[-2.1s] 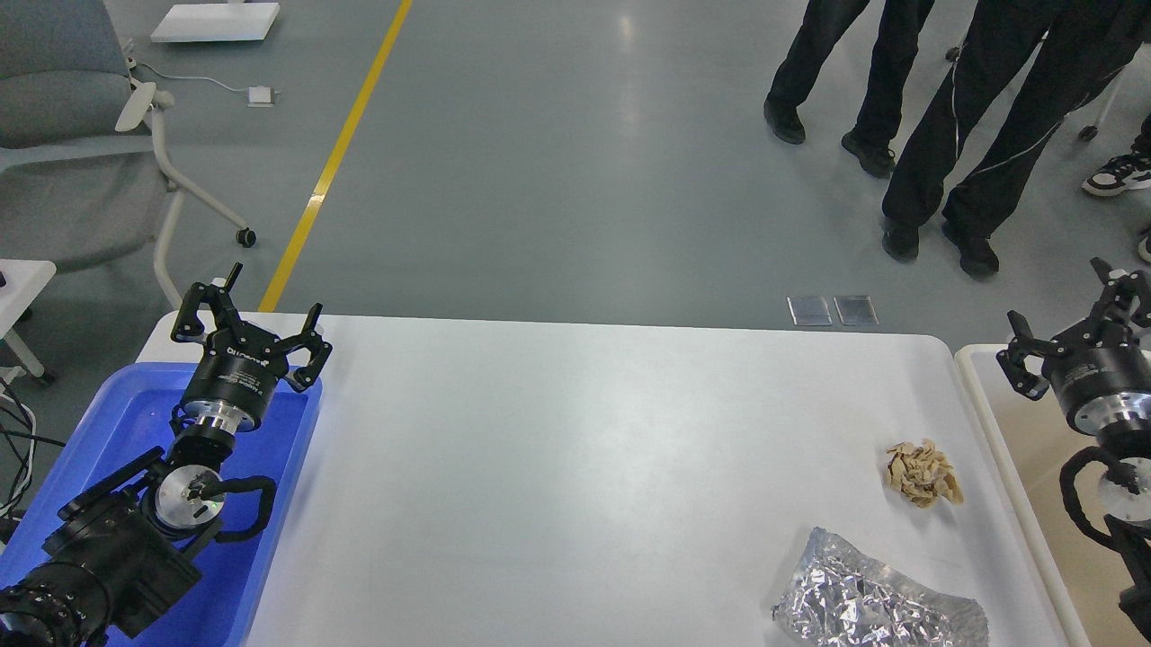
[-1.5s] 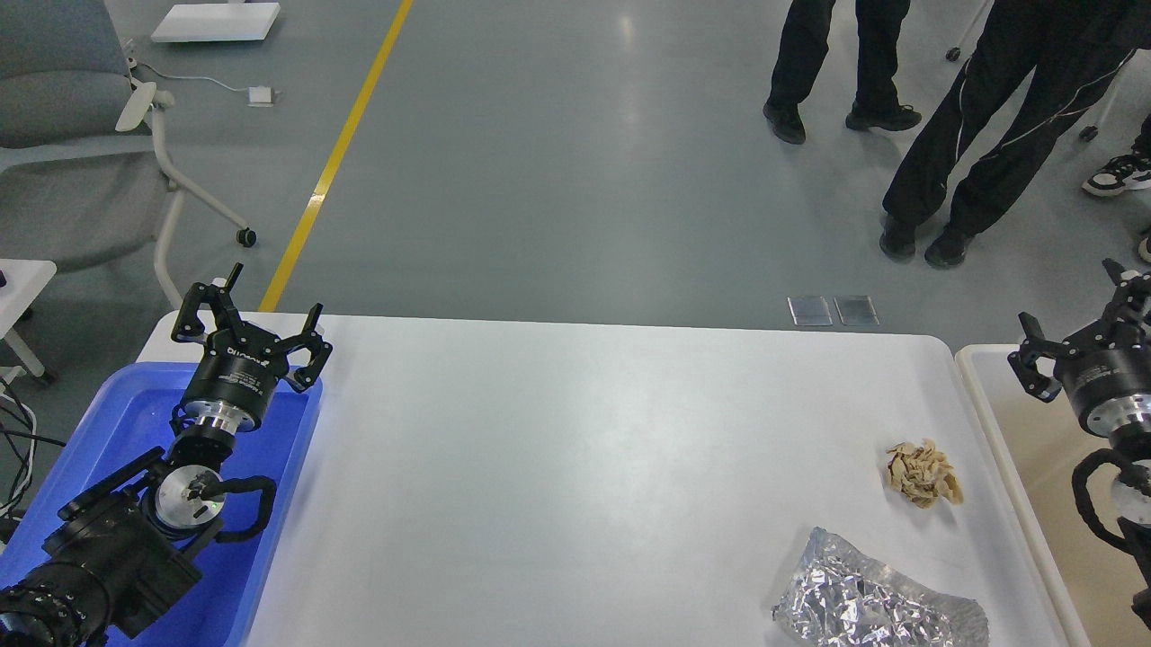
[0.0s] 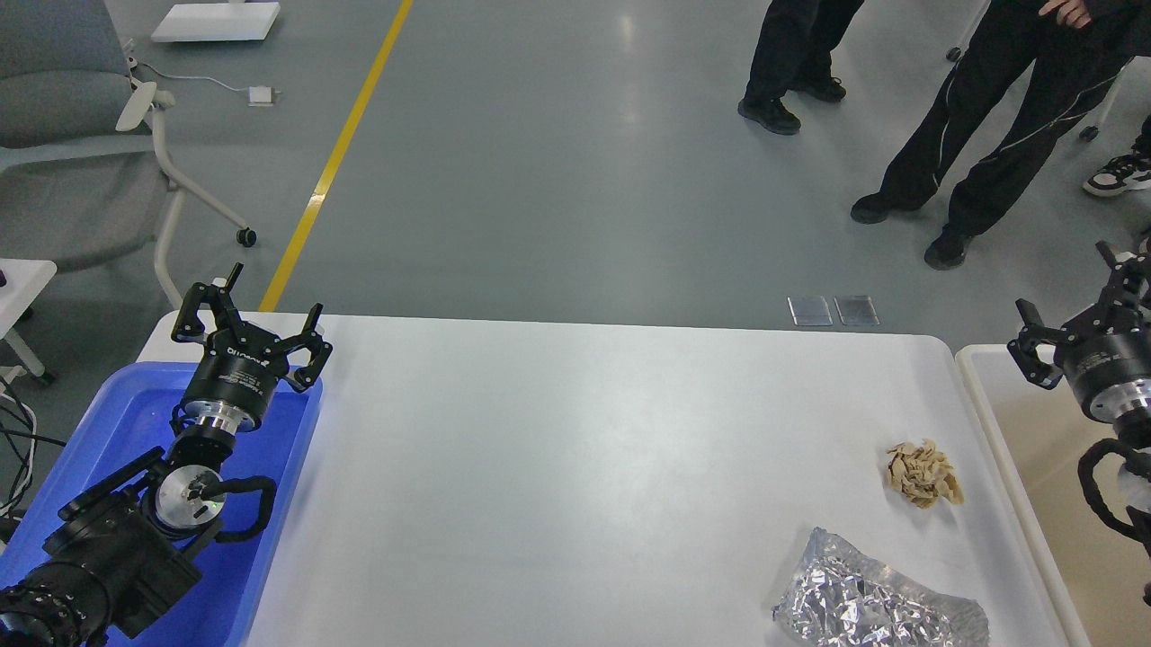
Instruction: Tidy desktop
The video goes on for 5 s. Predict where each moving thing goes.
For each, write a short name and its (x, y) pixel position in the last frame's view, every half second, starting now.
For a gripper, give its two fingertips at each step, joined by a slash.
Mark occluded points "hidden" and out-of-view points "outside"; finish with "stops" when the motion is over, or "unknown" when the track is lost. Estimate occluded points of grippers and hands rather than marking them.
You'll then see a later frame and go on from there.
crumpled silver foil bag: (876, 602) (876, 602) (876, 602) (876, 602) (876, 602) (876, 602) (876, 602) (876, 602) (876, 602) (881, 611) (894, 636)
robot's right gripper: (1123, 246)/(1043, 297) (1106, 240)/(1032, 294) (1097, 224)/(1066, 292) (1033, 334)/(1087, 372) (1017, 510)/(1089, 522) (1010, 605)/(1082, 614) (952, 627)/(1014, 633) (914, 642)/(973, 645) (915, 642)/outside (941, 645)/outside outside

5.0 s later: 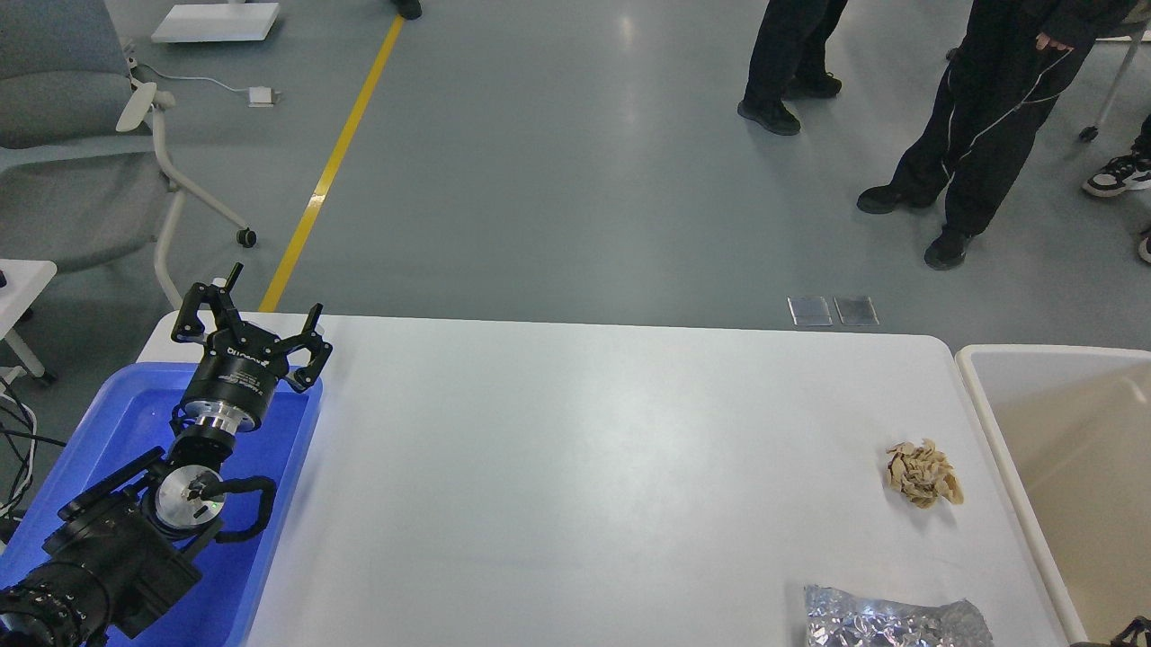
crumpled silver foil bag: (894, 636) (899, 613) (922, 517) (987, 376) (1058, 272) (1119, 258) (1139, 302) (1130, 394) hidden hidden hidden
robot's right gripper: outside (962, 633)/(962, 633) (980, 529)/(980, 529) (1039, 376)/(1039, 376) (1129, 298)/(1129, 298) outside outside outside outside outside outside

